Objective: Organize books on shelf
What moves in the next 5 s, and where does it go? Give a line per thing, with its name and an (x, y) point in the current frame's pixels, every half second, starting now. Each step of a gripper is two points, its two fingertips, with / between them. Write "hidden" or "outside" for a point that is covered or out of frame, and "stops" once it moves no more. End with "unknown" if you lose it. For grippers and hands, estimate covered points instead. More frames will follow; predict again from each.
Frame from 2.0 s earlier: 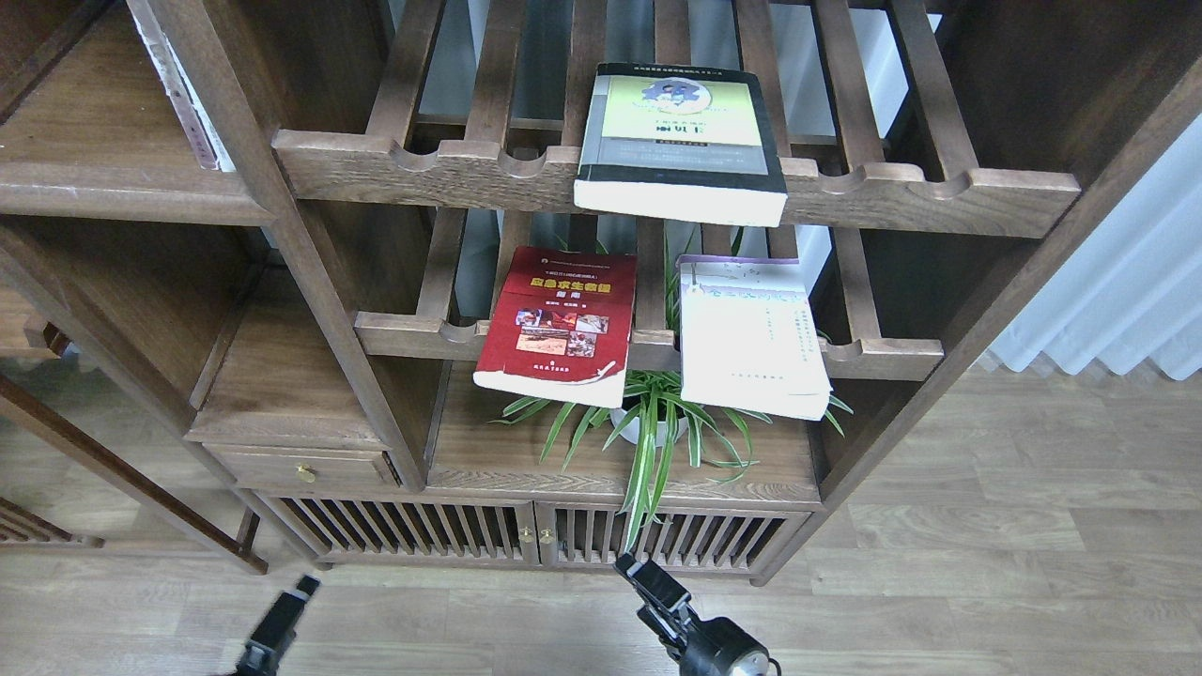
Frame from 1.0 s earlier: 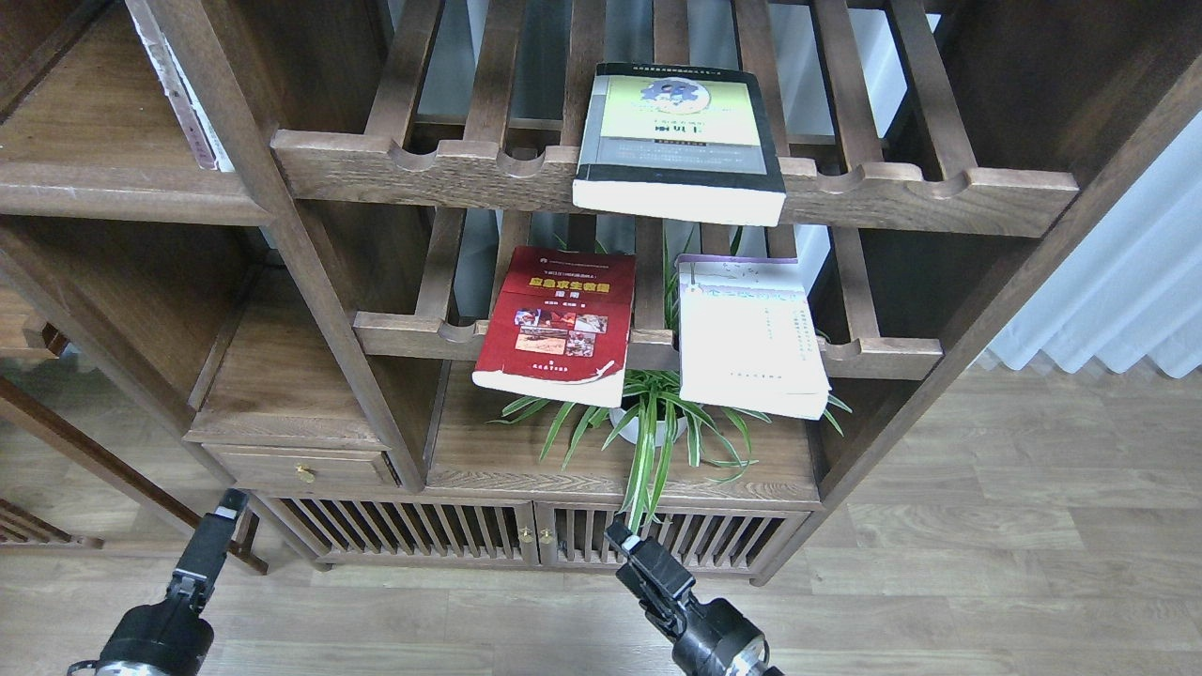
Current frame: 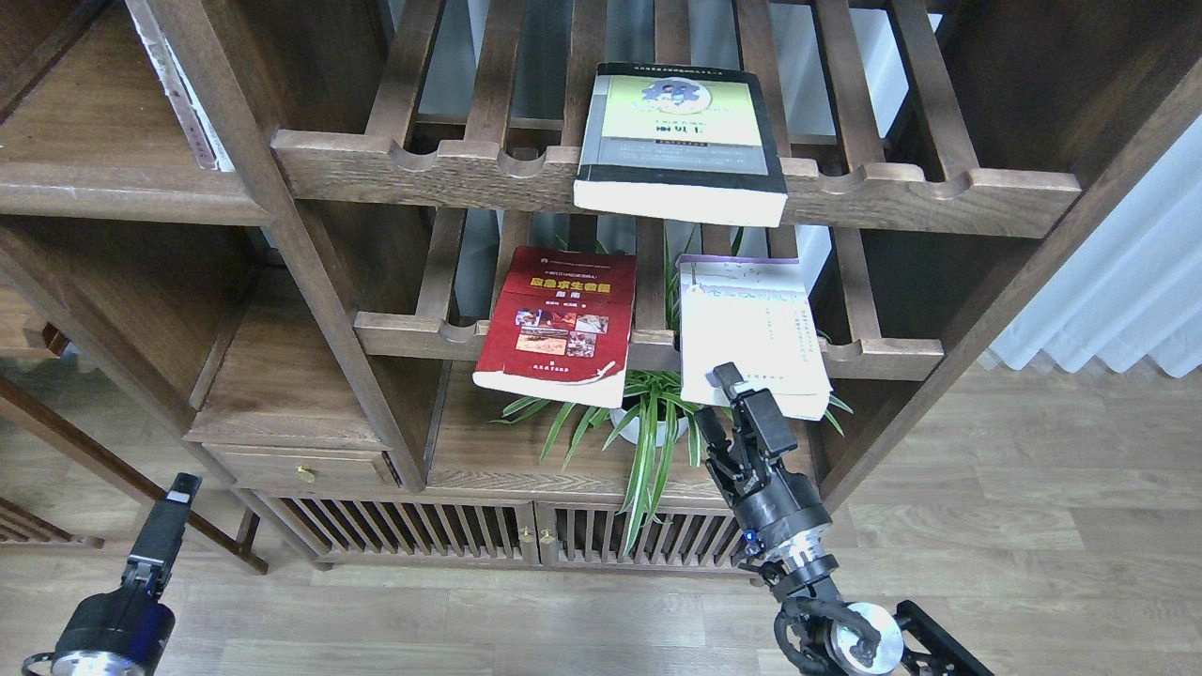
white and lavender book: (751, 334) (750, 334) (720, 362) (667, 450) (613, 538) (566, 592) (541, 609) (505, 606) (319, 512) (133, 417) (9, 287)
robot's left gripper: (152, 480)/(242, 507) (140, 472)/(232, 497) (149, 480)/(236, 512) (223, 527)/(298, 567) (333, 559)/(402, 603) (430, 567)/(496, 612) (500, 592)/(506, 597) (505, 599)/(507, 601) (393, 553)/(396, 555) (100, 449)/(104, 452) outside
robot's right gripper: (746, 379)/(676, 401) (742, 368)/(729, 370) (707, 402)/(704, 402) (662, 527)/(659, 528) (611, 599)/(608, 602) (554, 646)/(551, 649) outside (544, 664)/outside (582, 619)/outside (592, 624)/outside (600, 636)/outside

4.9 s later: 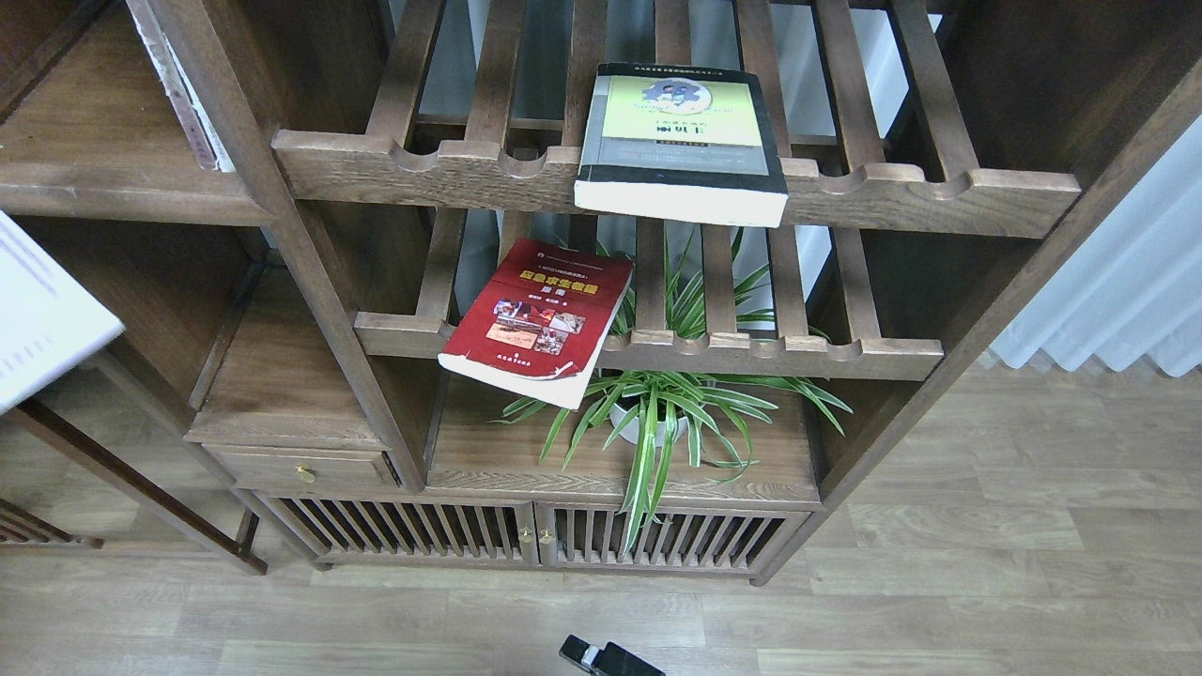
white and lavender book: (9, 312) (7, 132) (6, 2) (72, 6) (116, 60) stops
robot's left gripper: outside outside outside outside outside outside outside outside/(83, 320) (19, 456)/(130, 485) (3, 484)/(115, 511) outside/(102, 512)
robot's right gripper: (599, 633)/outside (599, 637)/outside (600, 639)/outside (598, 637)/outside (607, 623)/outside (623, 606)/(570, 668) (620, 556)/(563, 610) (615, 505)/(557, 557) (607, 409)/(549, 462) (597, 359)/(540, 415) (587, 338)/(533, 395)

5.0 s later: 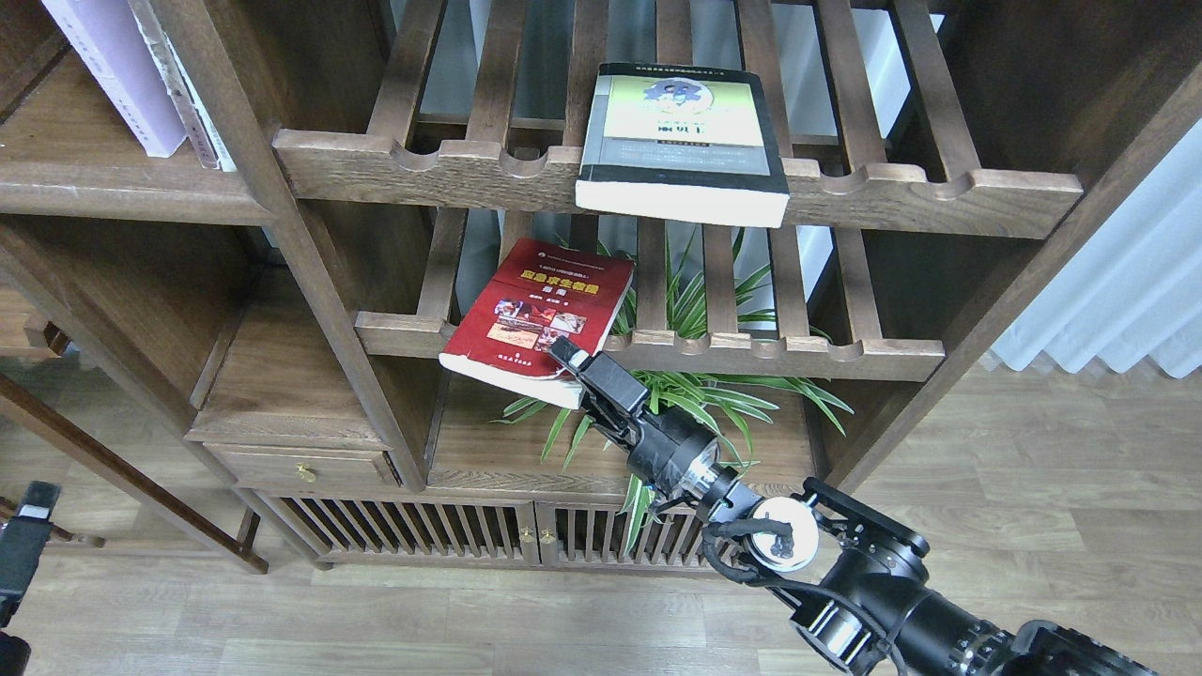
red paperback book: (537, 321) (537, 321) (539, 317) (503, 351) (441, 564) (416, 587) (422, 593) (417, 598) (390, 594) (223, 517) (138, 379)
robot's left gripper: outside/(102, 512) outside/(101, 510) outside/(103, 511) (32, 489)/(141, 515) (210, 540)/(293, 575) (327, 554)/(392, 591) (412, 555)/(419, 559) (387, 562)/(392, 565) (349, 574)/(354, 577) (240, 506)/(245, 508) (62, 368)/(65, 369)
robot's right gripper: (587, 338)/(533, 395) (567, 349)/(537, 381) (572, 352)/(555, 369) (534, 401)/(532, 404) (481, 591)/(480, 595) (457, 637)/(456, 642) (450, 662)/(449, 667) (457, 644)/(455, 649) (487, 591)/(461, 674) (495, 589)/outside (506, 586)/outside

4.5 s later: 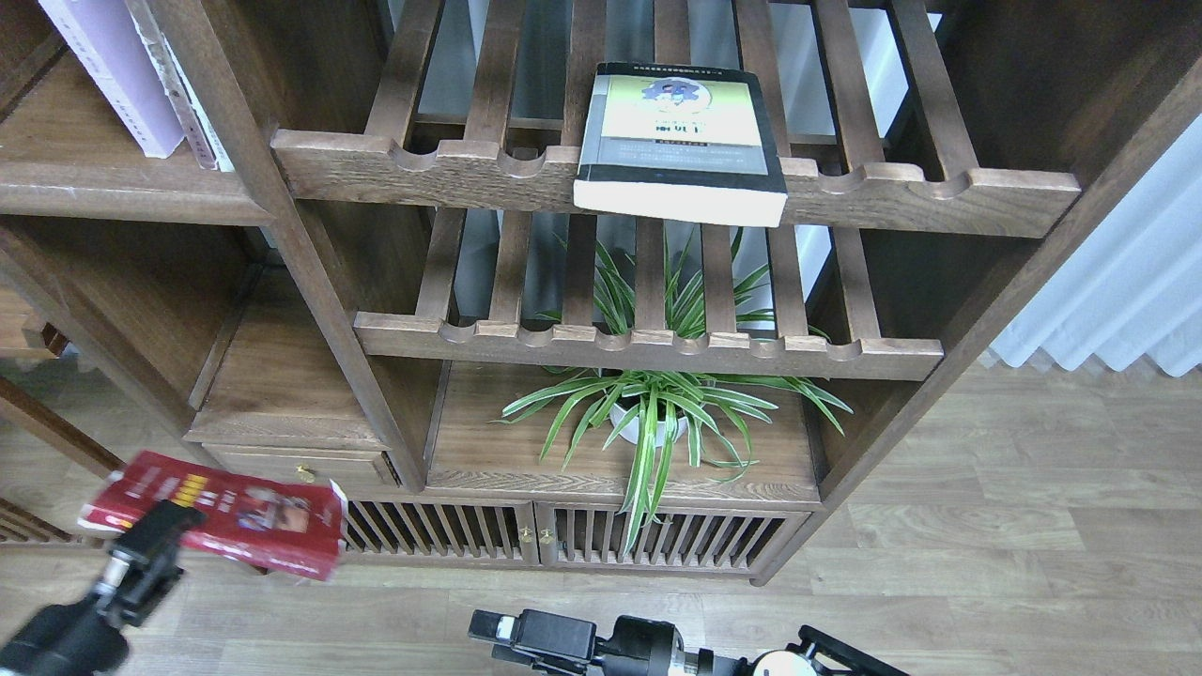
red paperback book: (218, 515) (136, 376) (54, 237) (26, 125) (60, 61) (113, 34) (118, 55) (105, 64) (90, 55) stops
robot's left gripper: (236, 504)/(240, 506) (56, 363)/(59, 365) outside outside outside outside outside outside outside outside/(60, 163) (137, 297)/(190, 338)
robot's right gripper: (496, 588)/outside (506, 586)/outside (511, 589)/outside (511, 589)/outside (512, 589)/outside (512, 589)/outside (513, 585)/outside (514, 582)/(484, 674) (552, 503)/(506, 578) (608, 415)/(546, 471) (633, 335)/(561, 385)

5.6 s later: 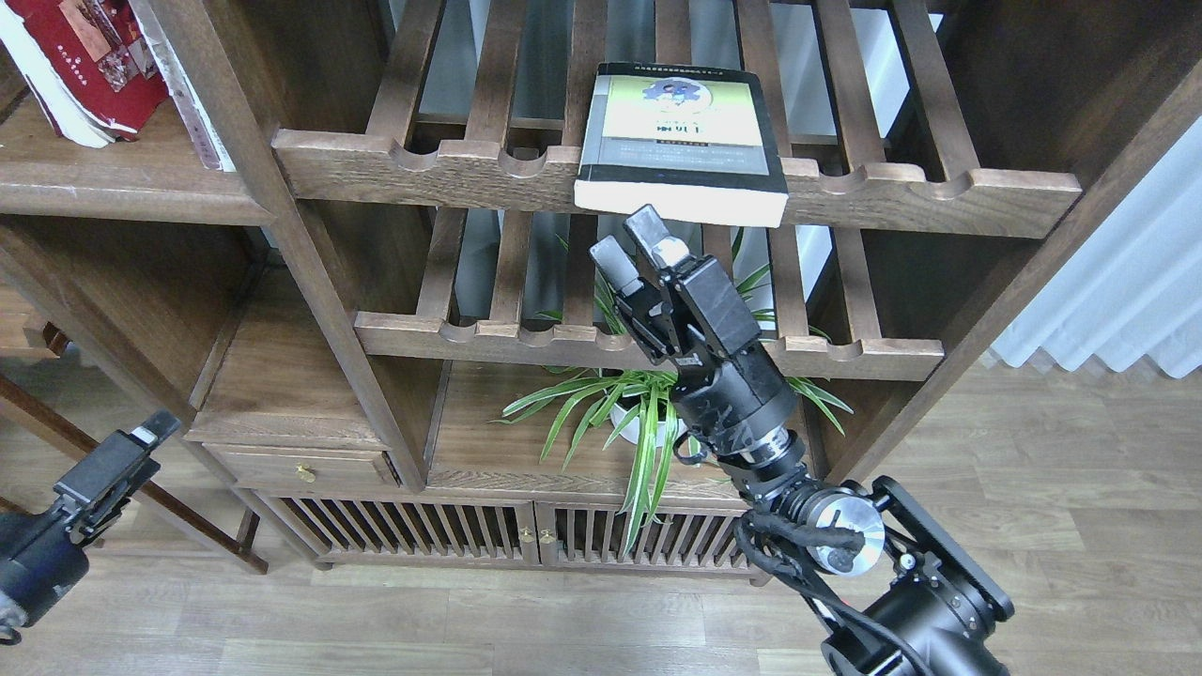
thick grey book with green cover panel: (680, 143) (680, 143) (685, 140) (692, 137) (688, 155) (614, 283) (551, 422) (509, 487) (501, 512) (487, 520) (247, 384)
robot's left gripper: (141, 408)/(219, 466) (139, 410)/(216, 468) (133, 429)/(210, 486) (130, 429)/(207, 486) (128, 426)/(206, 483) (158, 423)/(240, 473) (274, 429)/(351, 475) (360, 431)/(436, 480) (469, 445)/(503, 470) (452, 462)/(460, 467) (264, 360)/(274, 366)
robot's right gripper: (651, 195)/(562, 256) (681, 174)/(588, 232) (695, 147)/(600, 204) (689, 140)/(604, 191) (693, 156)/(690, 157) (636, 297)/(634, 299) (563, 472)/(562, 474) (533, 540)/(532, 543) (488, 582)/(487, 586) (496, 576)/(492, 583) (535, 523)/(492, 617)

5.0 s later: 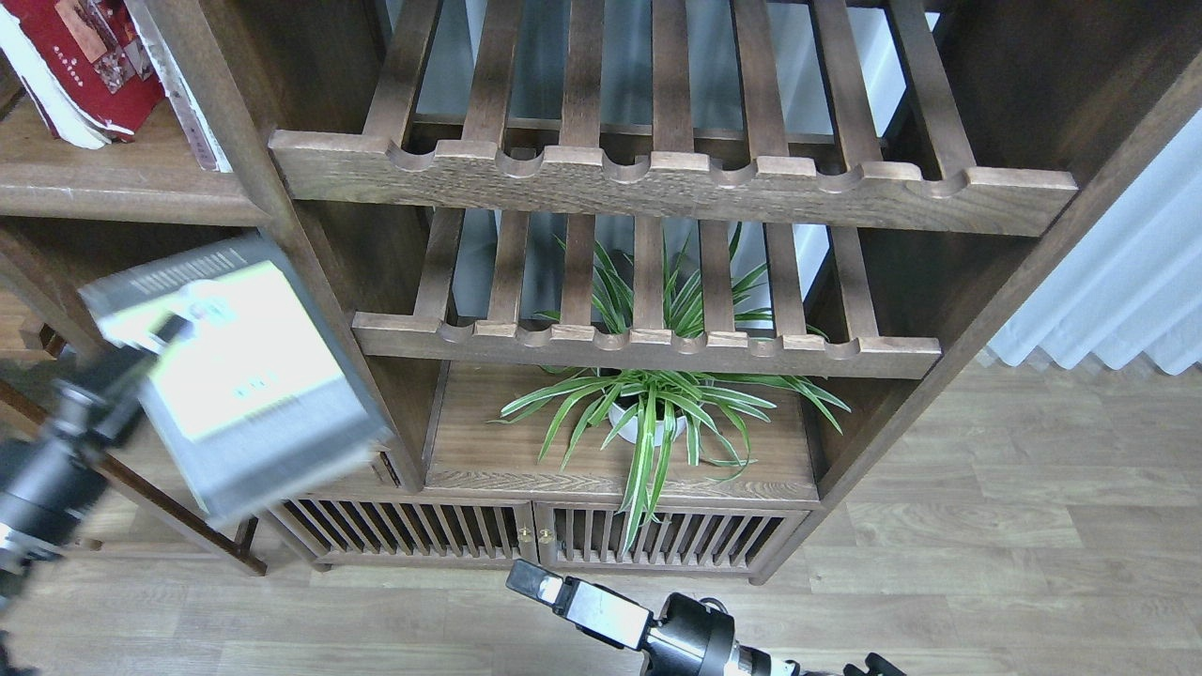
red paperback book: (85, 53) (85, 53) (85, 53) (90, 53) (134, 42) (135, 41) (133, 41) (128, 27) (124, 26) hidden hidden
thick grey book with green cover panel: (237, 377) (43, 180) (10, 30) hidden (47, 2) (57, 10) (58, 15) (62, 4) (66, 4) (79, 62) (79, 75)
robot's left gripper: (257, 355)/(267, 361) outside outside outside outside outside outside outside outside outside outside

